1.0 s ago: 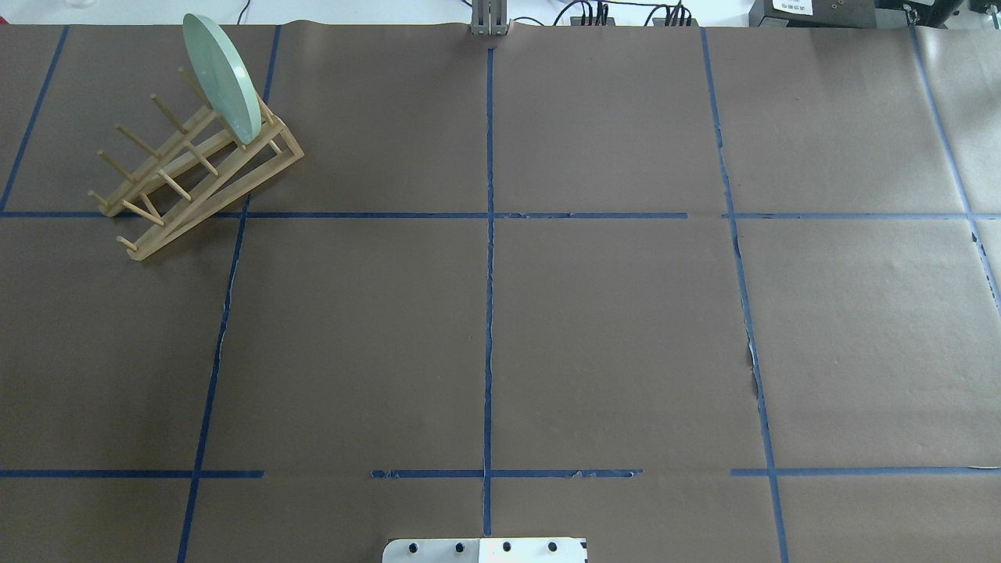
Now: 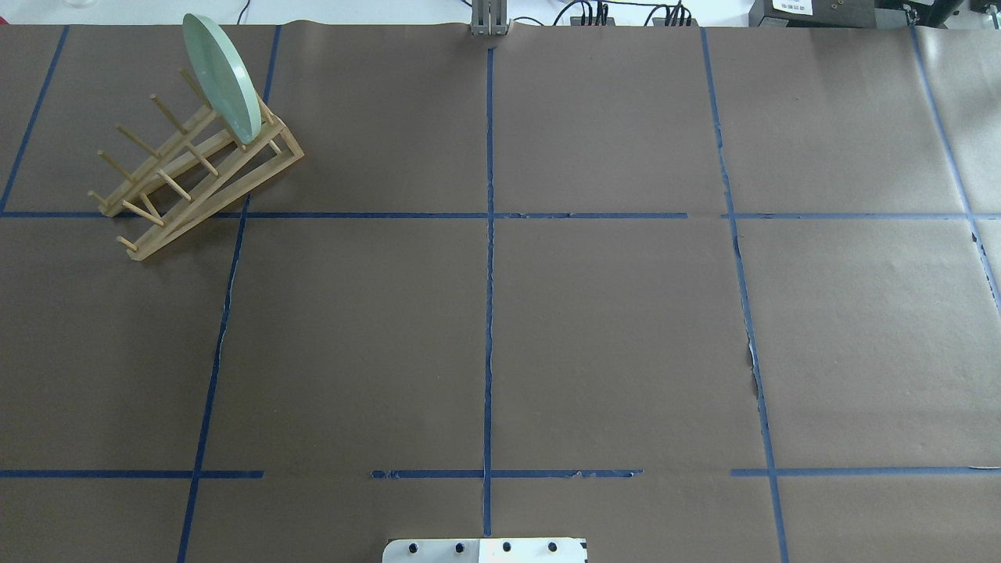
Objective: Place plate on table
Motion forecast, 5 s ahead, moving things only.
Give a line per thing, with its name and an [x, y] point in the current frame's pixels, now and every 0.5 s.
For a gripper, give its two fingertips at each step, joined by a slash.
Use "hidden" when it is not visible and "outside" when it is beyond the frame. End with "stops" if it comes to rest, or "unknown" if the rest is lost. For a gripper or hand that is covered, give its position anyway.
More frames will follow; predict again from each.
light green plate: [222, 78] [222, 78] [222, 78] [222, 78] [222, 78] [216, 73] [193, 41] [199, 41] [255, 148] [311, 255] [343, 320]
robot's left gripper: outside outside [27, 12]/outside [165, 39]/outside [198, 45]/outside [210, 20]/[211, 16] outside outside [363, 106]/[364, 104] [392, 242]/[394, 242] [389, 294]/[398, 290]

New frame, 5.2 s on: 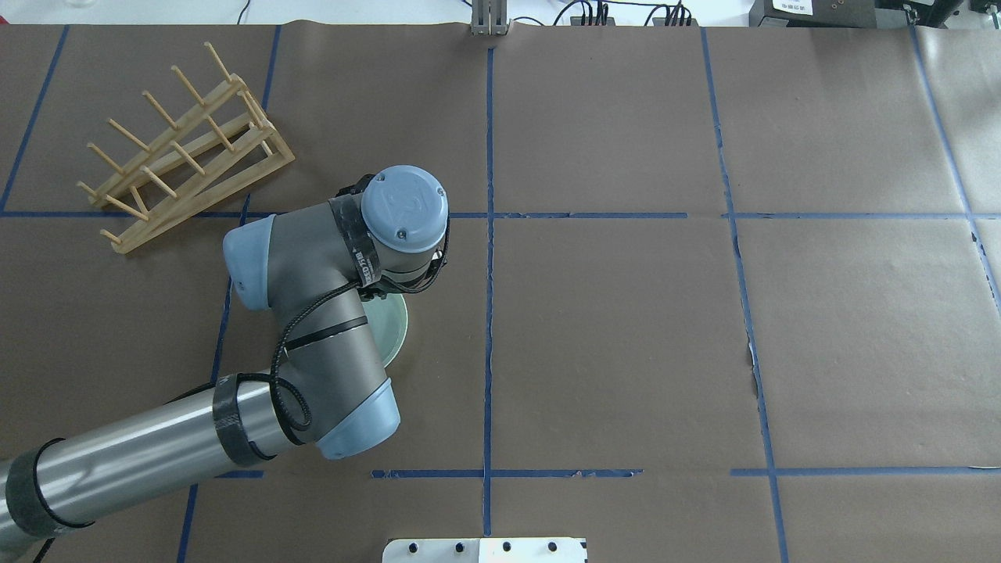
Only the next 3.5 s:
robot's left gripper: [381, 290]/[402, 283] [263, 157]/[332, 154] outside/[50, 53] outside outside outside outside outside

